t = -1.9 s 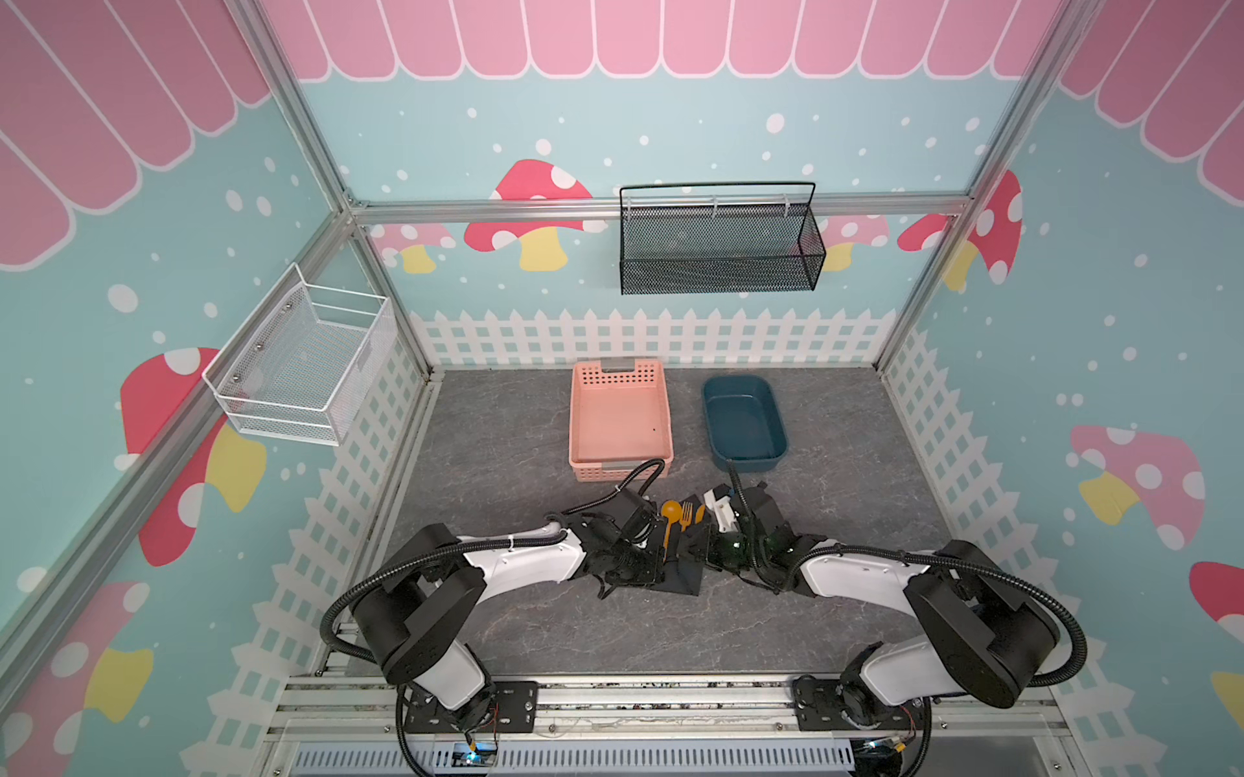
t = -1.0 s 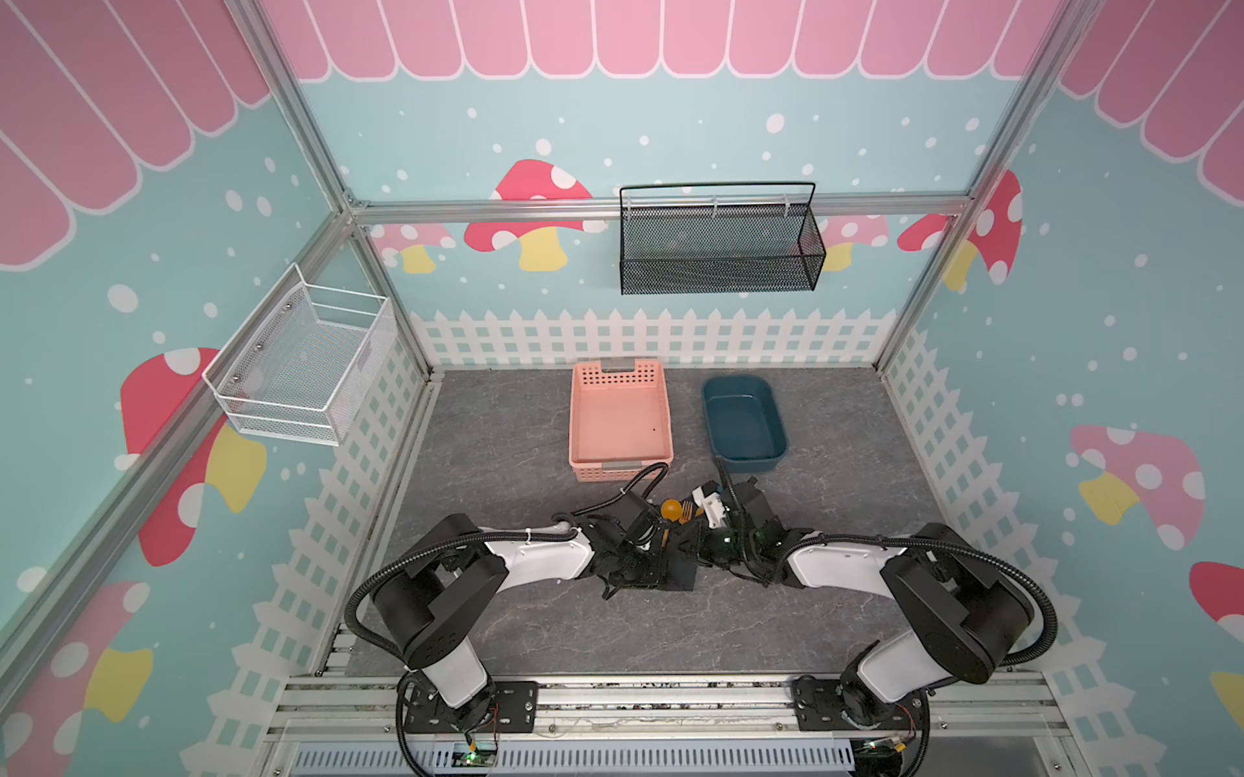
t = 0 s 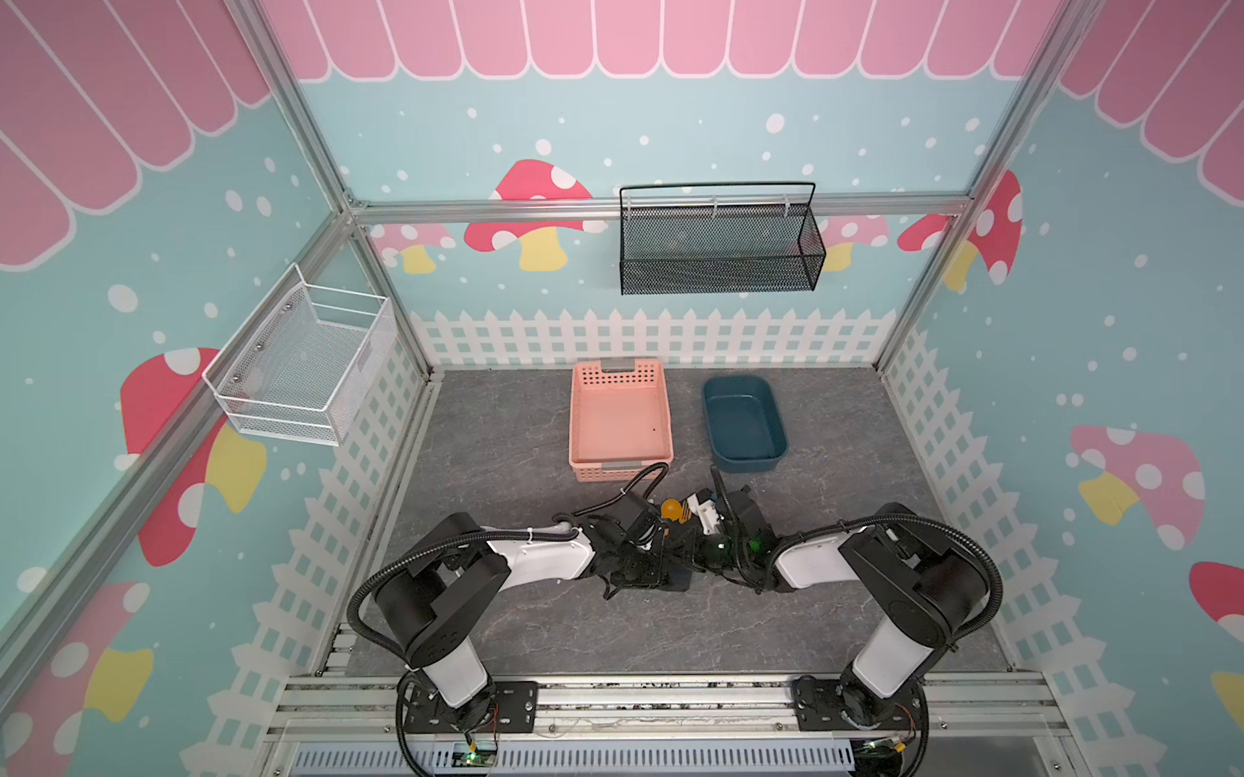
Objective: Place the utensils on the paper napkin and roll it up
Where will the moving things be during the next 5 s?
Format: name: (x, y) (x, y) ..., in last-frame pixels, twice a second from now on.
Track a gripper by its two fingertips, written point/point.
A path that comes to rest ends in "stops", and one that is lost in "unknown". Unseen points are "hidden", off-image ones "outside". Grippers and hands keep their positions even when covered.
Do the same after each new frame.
robot's left gripper: (666, 581)/(667, 581) (663, 583)/(664, 583) (663, 585)/(663, 585) (664, 586)/(665, 586) (657, 567)/(658, 567) (631, 549)/(635, 548) (650, 539)/(651, 539) (654, 547)/(655, 547) (655, 547)/(656, 547) (658, 549)/(658, 549) (663, 553)/(664, 553)
robot's right gripper: (663, 552)/(663, 553) (663, 550)/(664, 550) (661, 542)/(661, 542) (660, 547)/(661, 547) (660, 549)/(662, 550) (653, 545)/(661, 550) (656, 549)/(660, 551) (657, 550)/(659, 552) (674, 539)/(676, 540) (678, 567)/(679, 567) (685, 586)/(686, 586)

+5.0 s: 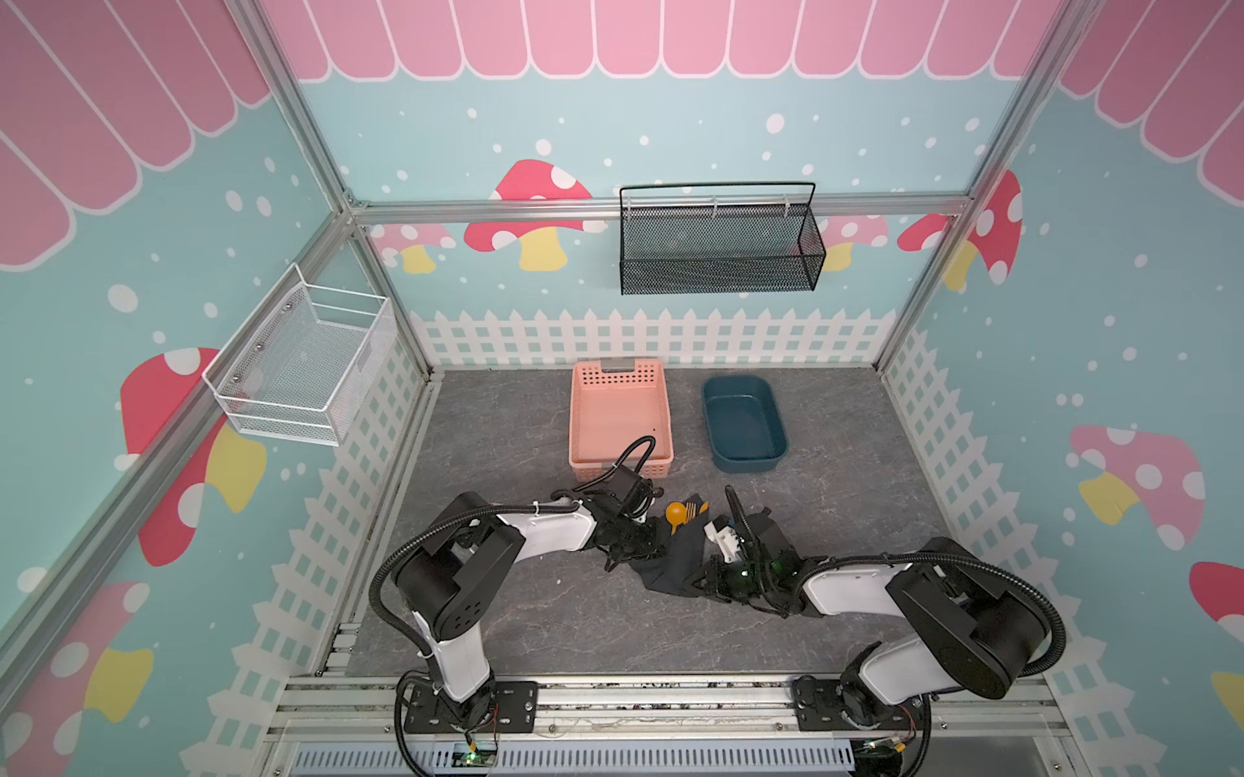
robot's right gripper: (685, 586)/(686, 586) (693, 580)/(694, 580) (696, 588)/(697, 588) (695, 588)/(696, 588) (696, 588)/(697, 588) (706, 572)/(707, 573) (706, 574)/(707, 574) (705, 551)/(705, 551) (708, 554)/(708, 555) (706, 538)/(706, 538) (710, 538)/(711, 538)

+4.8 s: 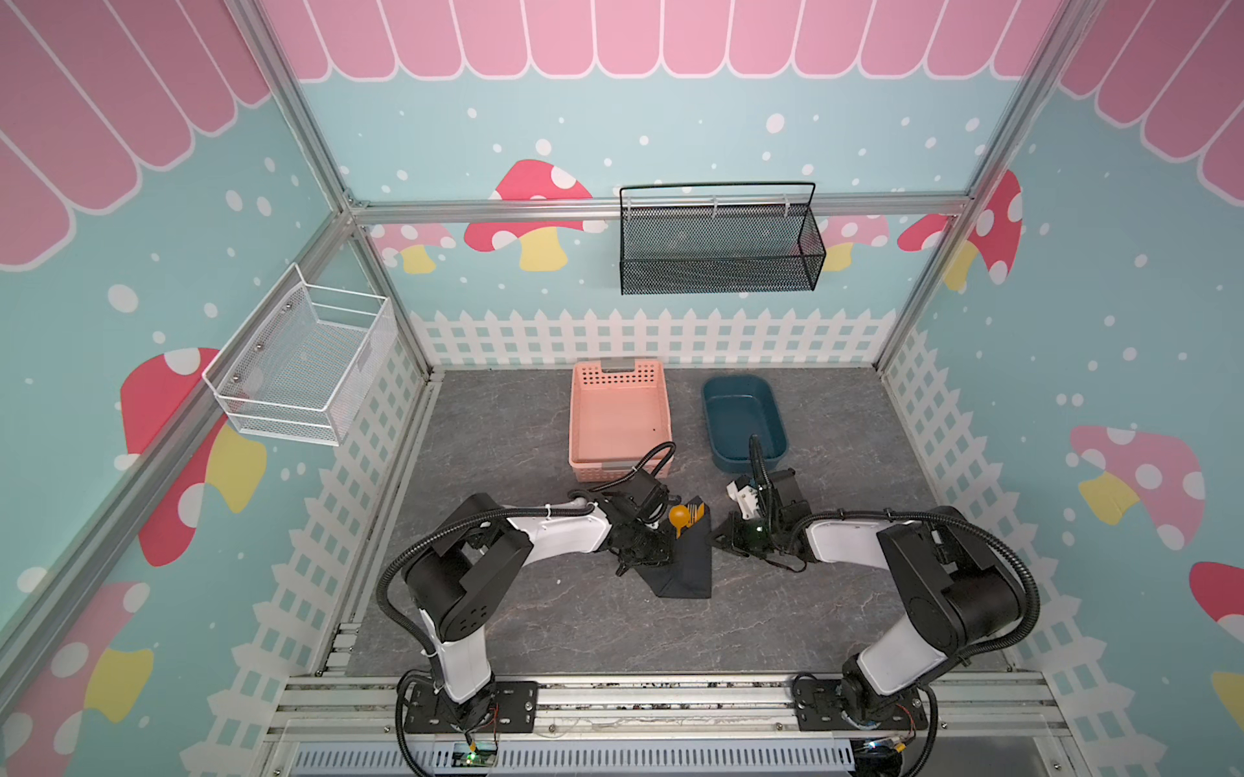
robot's right gripper: (708, 540)/(708, 540) (708, 522)/(709, 523) (709, 525)/(710, 525) (708, 511)/(708, 511) (709, 513)/(710, 514) (714, 506)/(714, 506) (677, 554)/(678, 554) stops

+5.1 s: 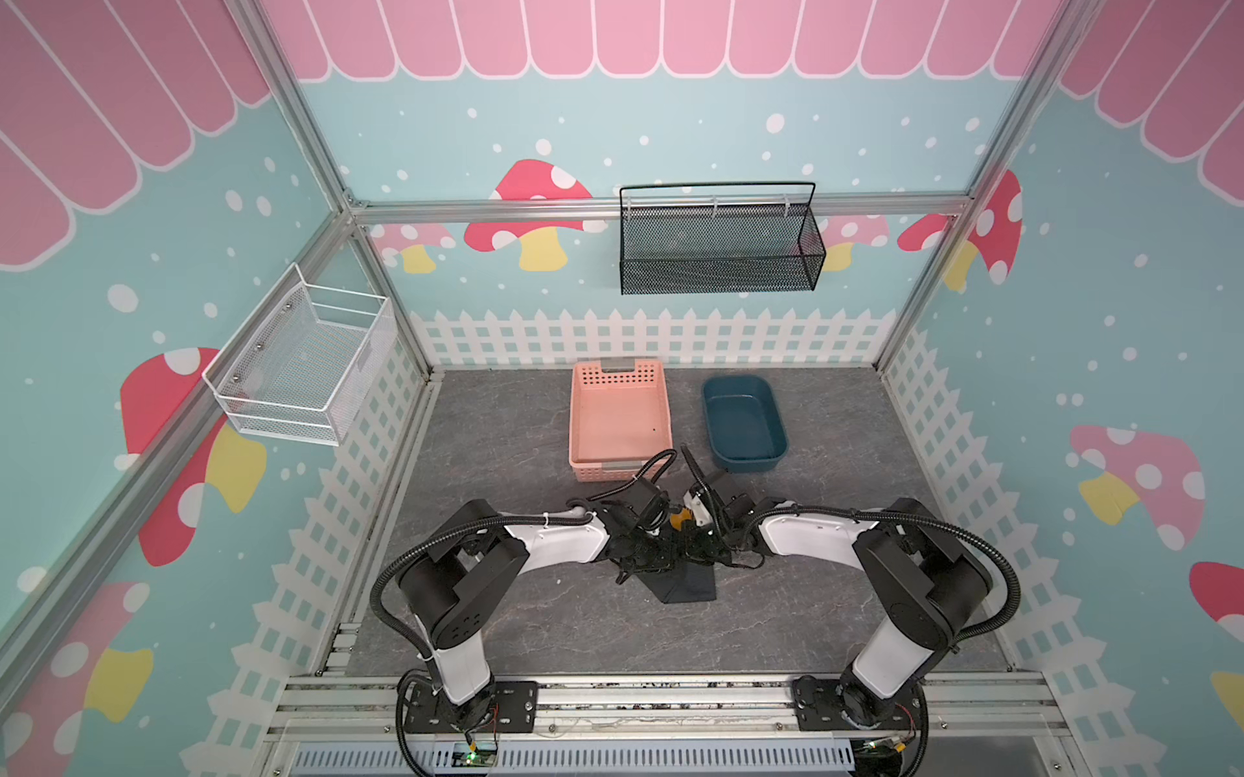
robot's left gripper: (672, 566)/(673, 566) (672, 567)/(673, 567) (672, 567)/(673, 567) (672, 568)/(673, 568) (650, 552)/(654, 551) (615, 578)/(631, 573) (631, 583)/(649, 575) (638, 590)/(655, 581) (627, 574)/(646, 567) (627, 571)/(641, 565) (630, 565)/(632, 564)

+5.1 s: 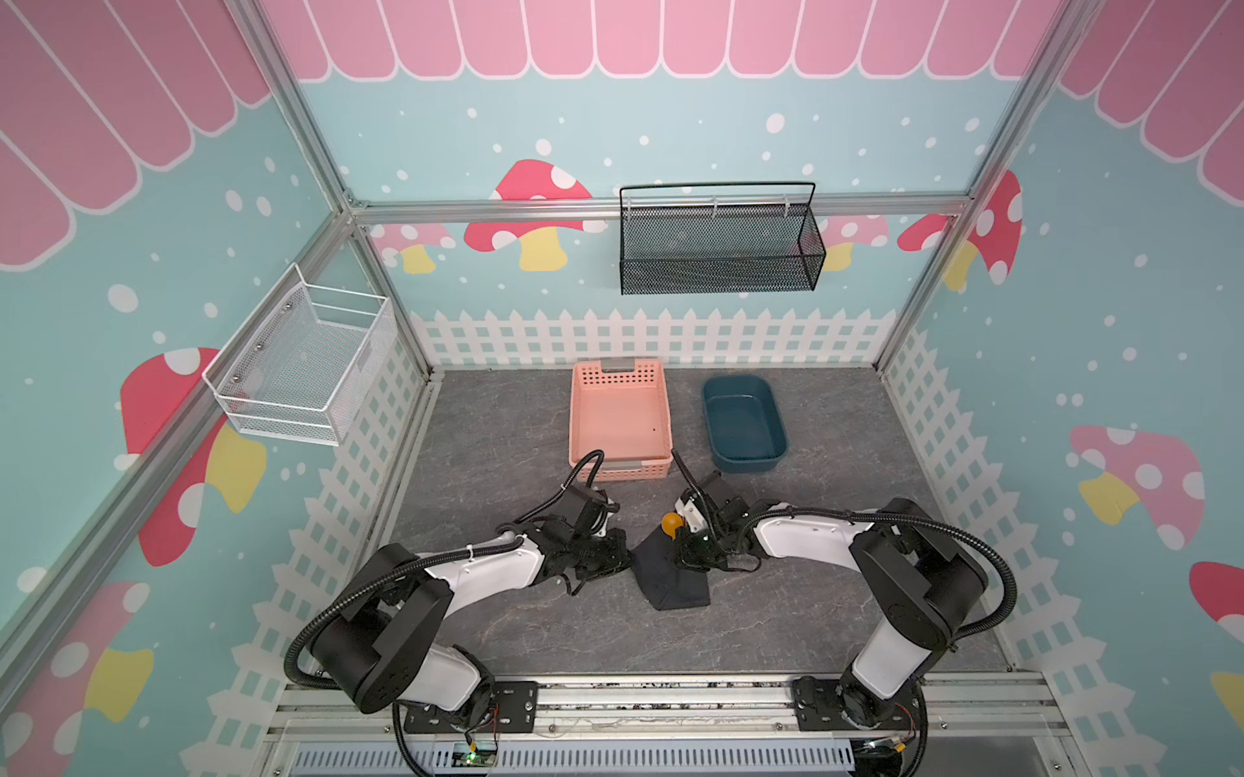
dark paper napkin: (671, 569) (677, 569) (677, 569) (676, 569) (676, 571) (678, 571) (687, 569) (690, 567) stops
robot's left gripper: (633, 561)/(634, 561) (662, 556)/(662, 556) (665, 569)/(666, 569) (664, 571)/(665, 571) (664, 571)/(665, 571) (664, 570)/(665, 570) (688, 551)/(689, 551) (687, 565)/(688, 565) (688, 565)/(689, 565) (689, 565)/(690, 565) (711, 553)/(712, 553)
robot's right gripper: (668, 564)/(671, 565) (668, 565)/(671, 565) (667, 565)/(670, 566) (670, 564)/(673, 565) (674, 589)/(676, 590) (675, 594)/(677, 594) (675, 593)/(676, 594) (678, 592)/(682, 593) (694, 597)/(697, 598) stops

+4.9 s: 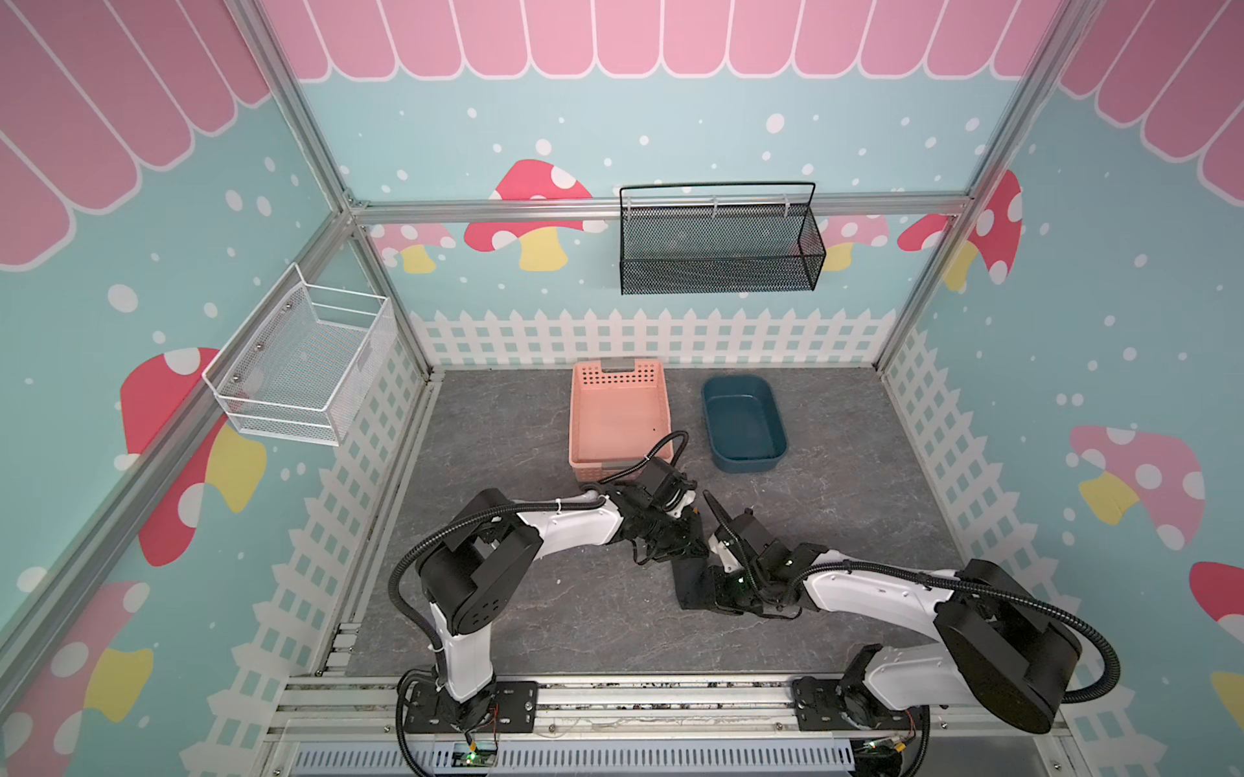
robot's left gripper: (707, 555)/(707, 555) (717, 558)/(718, 558) (723, 557)/(723, 557) (720, 558)/(720, 557) (721, 555)/(721, 555) (721, 555)/(722, 555) (721, 555)/(722, 555) (721, 555)/(722, 555) (721, 555)/(722, 555) (721, 555)/(721, 554) (729, 543)/(729, 543)

